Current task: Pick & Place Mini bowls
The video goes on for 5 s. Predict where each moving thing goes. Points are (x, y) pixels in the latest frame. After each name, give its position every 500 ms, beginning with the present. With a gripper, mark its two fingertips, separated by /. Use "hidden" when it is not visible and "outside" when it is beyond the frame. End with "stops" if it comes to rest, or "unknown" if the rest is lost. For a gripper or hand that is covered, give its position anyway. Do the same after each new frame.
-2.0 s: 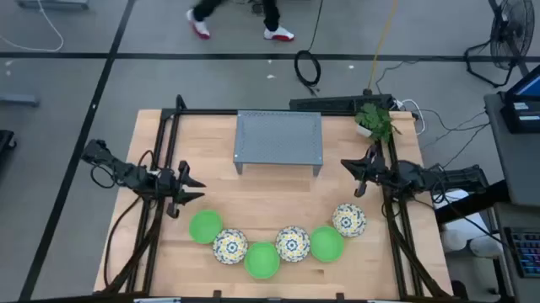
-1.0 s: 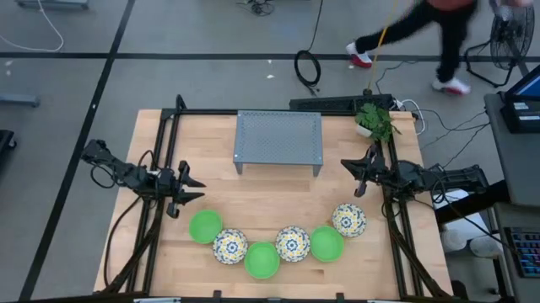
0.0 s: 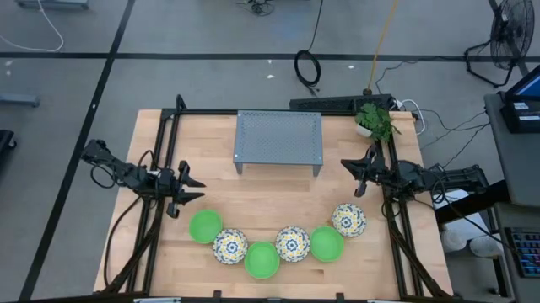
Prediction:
robot's right gripper: (340, 164)/(340, 164) (340, 164)/(340, 164) (340, 164)/(340, 164) (340, 164)/(340, 164) (340, 164)/(340, 164) (340, 164)/(340, 164) (340, 164)/(340, 164) (340, 164)/(340, 164) (340, 164)/(340, 164) (352, 172)/(352, 172) (324, 212)/(322, 204)

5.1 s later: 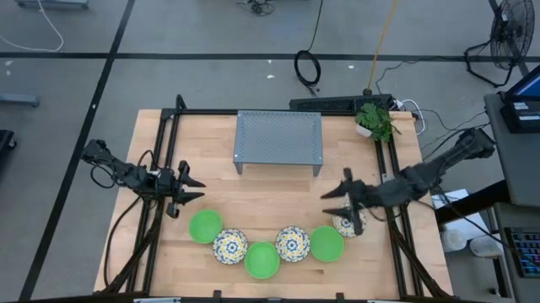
blue and yellow patterned bowl: (349, 220) (349, 220) (349, 220) (350, 220) (350, 220) (351, 225) (345, 219) (327, 198) (298, 163) (303, 133) (309, 128)
robot's right gripper: (322, 207)/(321, 195) (364, 198)/(372, 188) (362, 208)/(368, 199) (358, 214)/(364, 206) (359, 213)/(362, 209) (358, 212)/(358, 212) (351, 206)/(351, 206) (328, 189)/(328, 189) (302, 143)/(302, 143) (312, 119)/(312, 119) (319, 124)/(319, 124)

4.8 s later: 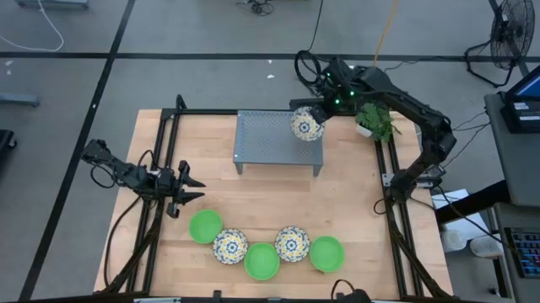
robot's right gripper: (316, 116)/(316, 116) (318, 124)/(318, 124) (317, 123)/(317, 123) (316, 126)/(317, 126) (315, 124)/(317, 123) (314, 113)/(319, 109) (339, 162)/(338, 154) (365, 239)/(354, 231) (342, 254)/(340, 244) (342, 245)/(346, 237) (333, 243)/(337, 237)

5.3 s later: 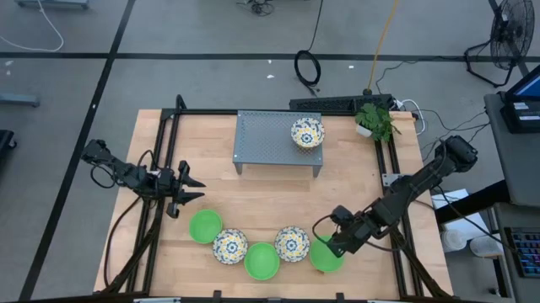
green bowl: (327, 253) (327, 253) (327, 253) (328, 253) (330, 252) (330, 252) (331, 255) (317, 245) (300, 221) (282, 195) (275, 186)
robot's left gripper: (205, 187)/(204, 194) (205, 187)/(204, 194) (206, 187)/(204, 195) (206, 187)/(204, 195) (206, 187)/(204, 195) (206, 187)/(204, 195) (205, 187)/(204, 194) (205, 187)/(204, 194) (205, 187)/(204, 194) (205, 187)/(204, 194) (195, 201)/(193, 210)
robot's right gripper: (333, 243)/(339, 238) (337, 246)/(343, 242) (340, 250)/(347, 246) (343, 247)/(350, 242) (344, 249)/(351, 245) (340, 252)/(346, 249) (342, 250)/(342, 249) (324, 228)/(324, 228) (301, 198)/(301, 198) (291, 179)/(291, 179) (285, 170)/(285, 170)

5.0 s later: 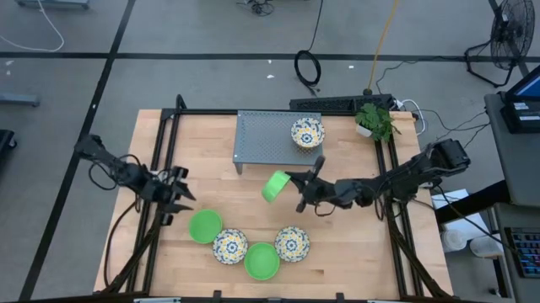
green bowl: (275, 186) (279, 162) (279, 150) (284, 137) (281, 130) (276, 125) (262, 119) (243, 106) (241, 99) (246, 117) (251, 130)
robot's left gripper: (195, 201)/(193, 210) (212, 196)/(210, 205) (247, 167)/(250, 175) (266, 145)/(270, 150) (267, 134)/(272, 140) (263, 119)/(270, 125) (252, 119)/(252, 119) (213, 87)/(213, 87) (229, 80)/(229, 80) (248, 110)/(248, 111) (242, 124)/(242, 124)
robot's right gripper: (285, 170)/(285, 170) (291, 150)/(291, 150) (291, 136)/(291, 136) (296, 126)/(296, 126) (298, 122)/(298, 122) (292, 125)/(292, 125) (280, 143)/(283, 137) (290, 154)/(298, 139) (315, 135)/(326, 122) (325, 131)/(335, 119) (324, 133)/(334, 121)

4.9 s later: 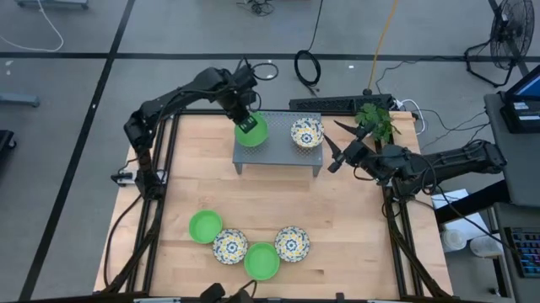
robot's left gripper: (243, 123)/(244, 123) (244, 125)/(244, 125) (243, 124)/(247, 128) (235, 96)/(241, 104) (225, 125)/(228, 136) (223, 147)/(224, 159) (217, 145)/(218, 159) (221, 146)/(223, 160) stops
robot's right gripper: (324, 133)/(334, 121) (324, 133)/(334, 121) (324, 133)/(334, 121) (324, 134)/(333, 123) (312, 167)/(318, 153) (293, 225)/(297, 211) (308, 229)/(315, 220) (305, 239)/(313, 231) (321, 230)/(329, 221) (316, 230)/(323, 222) (306, 238)/(313, 229)

